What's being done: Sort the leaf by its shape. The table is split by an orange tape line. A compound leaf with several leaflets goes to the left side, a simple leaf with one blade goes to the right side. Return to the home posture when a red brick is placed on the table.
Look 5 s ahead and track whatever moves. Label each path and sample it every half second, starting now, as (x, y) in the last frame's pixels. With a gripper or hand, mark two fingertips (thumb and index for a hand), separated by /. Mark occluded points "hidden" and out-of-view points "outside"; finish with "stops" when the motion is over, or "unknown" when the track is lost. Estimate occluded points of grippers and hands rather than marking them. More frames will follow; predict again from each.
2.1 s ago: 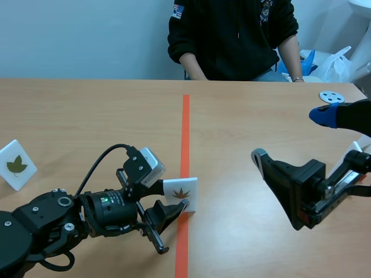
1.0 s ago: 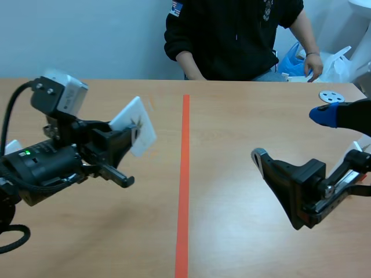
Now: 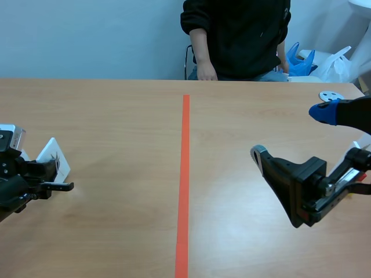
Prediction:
white card with round leaf: hidden hidden (313, 63) (273, 76) (246, 65) (203, 132) (173, 225) (177, 241) stops
hand on the left: (217, 82)/(213, 87) (229, 81)/(223, 85) (240, 80)/(234, 83) (244, 78)/(240, 81) (243, 70)/(240, 75) (213, 132)/(192, 145) (191, 223)/(152, 234) (204, 235)/(149, 237) (214, 128)/(184, 135) (213, 100)/(199, 105) (212, 83)/(208, 87)
hand on the right: (280, 72)/(285, 75) (305, 58)/(309, 60) (312, 55)/(316, 58) (275, 67)/(277, 72) (274, 74)/(280, 79) outside outside outside outside outside outside
robot's left gripper: (51, 161)/(51, 161) (29, 163)/(53, 163) (20, 127)/(66, 128) (65, 127)/(111, 152) (77, 166)/(121, 198) (83, 161)/(129, 192) (83, 162)/(129, 192) (83, 162)/(129, 193) (75, 183)/(115, 222) (108, 213)/(138, 264) (118, 227)/(143, 276)

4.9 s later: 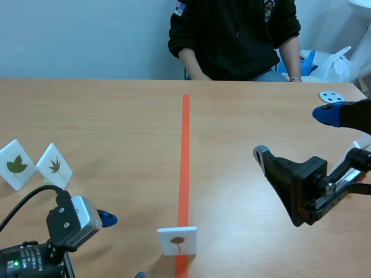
white card with round leaf: (177, 241) (177, 241) (177, 241) (179, 233) (181, 225) (138, 192) (73, 176) (19, 189) (12, 195) (8, 198) (8, 198)
hand on the left: (212, 83)/(208, 87) (212, 83)/(208, 87) (212, 83)/(208, 87) (212, 83)/(208, 87) (212, 83)/(208, 87) (213, 83)/(208, 87) (214, 83)/(208, 87) (211, 82)/(206, 87) (203, 80)/(198, 84) (209, 78)/(205, 82) (230, 79)/(225, 82)
hand on the right: outside outside outside outside outside outside (295, 73)/(303, 79) (294, 60)/(302, 66) (284, 67)/(289, 72) (278, 71)/(281, 74) (303, 59)/(312, 58)
robot's left gripper: (114, 224)/(140, 271) (139, 226)/(166, 271) (162, 226)/(189, 268) (172, 224)/(180, 235) (179, 228)/(179, 229) (176, 187)/(177, 187) (68, 153)/(68, 153) (18, 184)/(18, 184) (5, 190)/(6, 190) outside/(32, 185) outside/(50, 160)

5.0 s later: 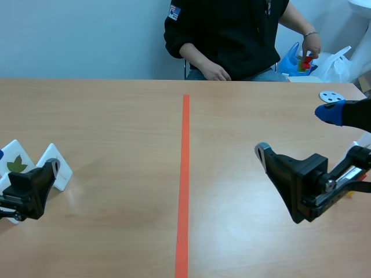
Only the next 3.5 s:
red and green brick stack: (305, 64) (239, 69) (243, 72) (236, 87) (193, 147) (178, 176) (180, 181) (180, 181)
hand on the left: (230, 79)/(225, 82) (242, 67)/(232, 78) (247, 71)/(237, 80) (241, 86)/(230, 94) (196, 141)/(175, 157) (191, 178)/(156, 170) (207, 163)/(158, 145) (210, 117)/(157, 126)
hand on the right: (303, 59)/(312, 58) (239, 61)/(245, 72) (248, 62)/(249, 75) (255, 63)/(252, 77) outside outside outside outside
robot's left gripper: outside/(50, 160) (55, 143)/(98, 173) (92, 163)/(136, 190) (73, 154)/(119, 178) (67, 152)/(111, 178) stops
robot's right gripper: (261, 151)/(316, 117) (261, 151)/(316, 117) (261, 163)/(315, 128) stops

